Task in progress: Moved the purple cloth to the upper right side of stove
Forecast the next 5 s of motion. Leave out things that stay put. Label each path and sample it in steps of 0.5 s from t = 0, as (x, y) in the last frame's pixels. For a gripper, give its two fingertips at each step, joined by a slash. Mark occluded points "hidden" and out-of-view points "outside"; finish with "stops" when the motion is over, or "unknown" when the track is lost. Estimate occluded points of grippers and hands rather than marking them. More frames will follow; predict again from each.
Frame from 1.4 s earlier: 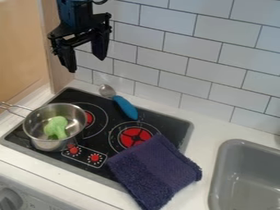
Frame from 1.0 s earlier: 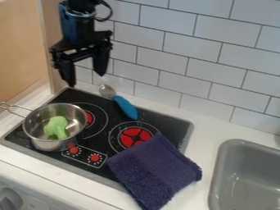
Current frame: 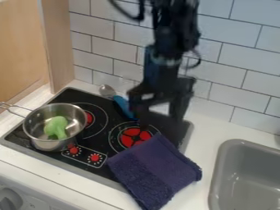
purple cloth: (154, 171) (154, 171) (154, 171) (155, 171) (160, 166) (166, 155) (173, 142) (179, 131) stops
black robot gripper: (143, 130)/(175, 124) (138, 155)/(174, 150) (139, 166)/(176, 162) (141, 171)/(177, 169) (146, 166)/(182, 164) (153, 156)/(188, 154) (161, 142)/(193, 141) (167, 131)/(198, 131) (168, 129)/(199, 130) (161, 118)/(192, 117) (160, 99)/(192, 97)

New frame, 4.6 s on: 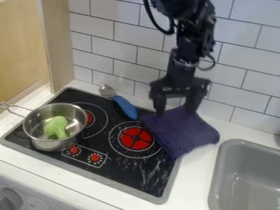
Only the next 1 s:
black robot gripper: (160, 116)/(190, 114) (159, 99)/(191, 97) (151, 97)/(185, 95)

